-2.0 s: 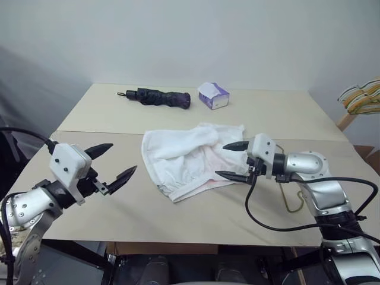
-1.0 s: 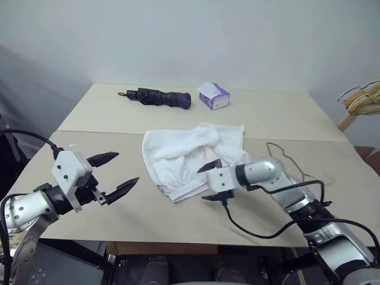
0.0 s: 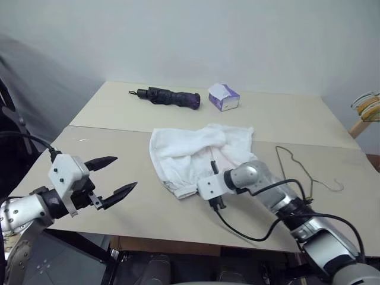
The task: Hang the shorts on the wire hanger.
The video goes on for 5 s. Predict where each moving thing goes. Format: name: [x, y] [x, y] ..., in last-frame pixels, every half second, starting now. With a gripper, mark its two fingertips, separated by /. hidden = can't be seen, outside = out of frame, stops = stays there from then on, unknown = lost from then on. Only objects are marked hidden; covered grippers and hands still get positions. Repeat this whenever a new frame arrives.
white shorts: [201, 158] [209, 163] [209, 161] [208, 162] [208, 162] [208, 162] [207, 161] [202, 159] [192, 160] [190, 158] [180, 69]
green wire hanger: [299, 179] [291, 176] [281, 170] [279, 170] [278, 170] [278, 170] [277, 170] [272, 167] [271, 166] stops
left gripper: [118, 158]/[138, 182] [133, 156]/[149, 182] [142, 157]/[155, 184] [142, 157]/[154, 184] [145, 155]/[155, 180] [152, 150]/[156, 173] [159, 153]/[159, 167] [151, 168]/[151, 171] [128, 180]/[127, 183] [135, 150]/[135, 153] outside
right gripper: [202, 185]/[204, 189] [238, 183]/[240, 188] [243, 180]/[248, 197] [234, 186]/[236, 210] [231, 184]/[231, 201] [235, 188]/[235, 196] [236, 190]/[236, 193] [233, 188]/[233, 192] [226, 179]/[227, 182] [224, 142]/[224, 145] [233, 36]/[235, 39]

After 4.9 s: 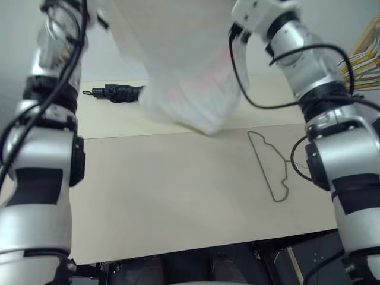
white shorts: [181, 56] [176, 106] [174, 149] [173, 167] [172, 184] [177, 191] [174, 191] [174, 191] [171, 191] [166, 192] [165, 192]
green wire hanger: [275, 164] [262, 160] [253, 159] [257, 161] [260, 163] [267, 164] [263, 162] [262, 162] [264, 123] [219, 122] [199, 125]
left gripper: outside [129, 123]/[129, 126] [128, 164]/[129, 169] [128, 203]/[130, 213] [128, 233]/[123, 255] [131, 159]/[129, 194] [155, 142]/[159, 172] [156, 144]/[160, 174] [156, 126]/[165, 153] [156, 119]/[164, 141] [163, 143]/[168, 161]
right gripper: [235, 12]/[236, 15] [229, 102]/[230, 105] [227, 162]/[228, 166] [235, 179]/[237, 185] [244, 193]/[247, 207] [275, 162]/[265, 185] [274, 168]/[267, 182] [274, 179]/[273, 182] [278, 155]/[277, 158] [249, 125]/[249, 128] [233, 117]/[234, 120]

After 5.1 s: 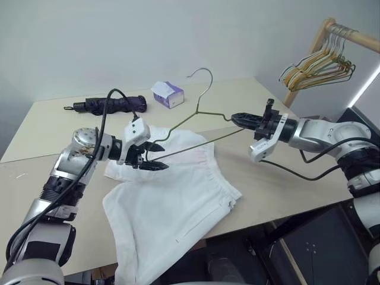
white shorts: [165, 192] [165, 192] [165, 192] [167, 191] [173, 190] [173, 190] [173, 190] [173, 190] [175, 190] stops
green wire hanger: [197, 125] [197, 124] [189, 135] [198, 144] [199, 144] [218, 142] [273, 166] [266, 177] [254, 170] [242, 162] [239, 156]
left gripper: [165, 150]/[169, 167] [169, 154]/[169, 157] [154, 153]/[154, 156] [159, 154]/[160, 158] [160, 153]/[161, 156] [156, 126]/[159, 145] [154, 126]/[160, 155] [156, 137]/[159, 166] [157, 139]/[160, 168] stops
right gripper: [231, 116]/[232, 119] [232, 116]/[232, 120] [232, 125]/[229, 153] [233, 140]/[232, 164] [226, 154]/[226, 157] [240, 167]/[240, 170] [271, 205]/[272, 207] [267, 216]/[268, 218] [256, 206]/[257, 208] [246, 196]/[246, 199] [247, 190]/[248, 192]

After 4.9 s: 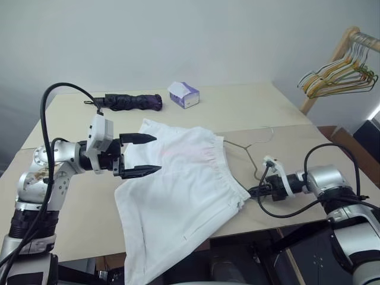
white shorts: [176, 189] [178, 188] [174, 191] [170, 194] [167, 196] [167, 196] [167, 195] [167, 195] [167, 195] [172, 194] [177, 193]
green wire hanger: [239, 158] [239, 148] [219, 147] [200, 145] [188, 143] [189, 136] [189, 132] [187, 130] [182, 133] [179, 138] [176, 143]
left gripper: [157, 138]/[161, 167] [159, 138]/[163, 167] [157, 136]/[161, 164] [156, 134]/[160, 161] [152, 136]/[158, 159] [154, 145]/[157, 156] [155, 150]/[157, 154] [155, 150]/[157, 154] [153, 153]/[154, 157] [150, 156]/[151, 160] [146, 159]/[147, 163]
right gripper: [245, 192]/[246, 195] [256, 180]/[256, 183] [244, 175]/[244, 177] [232, 169]/[232, 172] [230, 164]/[228, 169] [255, 151]/[246, 166] [251, 154]/[239, 170] [218, 167]/[209, 175] [215, 169]/[214, 171] [223, 164]/[222, 166] [231, 158]/[229, 161]

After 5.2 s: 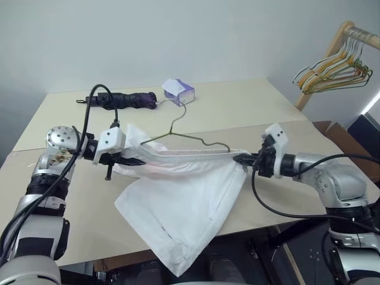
white shorts: [179, 192] [182, 190] [190, 182] [192, 179] [201, 179] [202, 179] [214, 180] [254, 164] [317, 163] [340, 167] [342, 169]
green wire hanger: [175, 145] [175, 151] [181, 141] [185, 137] [196, 135] [198, 137] [232, 137] [303, 130] hidden hidden hidden
left gripper: [145, 160]/[146, 164] [145, 160]/[147, 163] [152, 154]/[153, 157] [154, 151]/[156, 154] [164, 146]/[166, 151] [163, 134]/[170, 150] [152, 81]/[166, 107] [181, 75]/[203, 97] [194, 77]/[217, 101] [196, 75]/[218, 102] [195, 77]/[216, 104]
right gripper: [234, 156]/[232, 159] [229, 155]/[226, 159] [224, 149]/[216, 161] [244, 123]/[234, 144] [229, 138]/[226, 155] [229, 154]/[227, 157] [249, 169]/[248, 172] [293, 165]/[292, 168] outside outside outside

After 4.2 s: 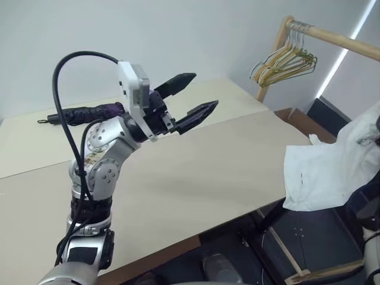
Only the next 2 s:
left gripper: [197, 74]/[218, 101] [195, 76]/[217, 103] [194, 77]/[216, 105] [192, 77]/[214, 105] [170, 97]/[191, 122]

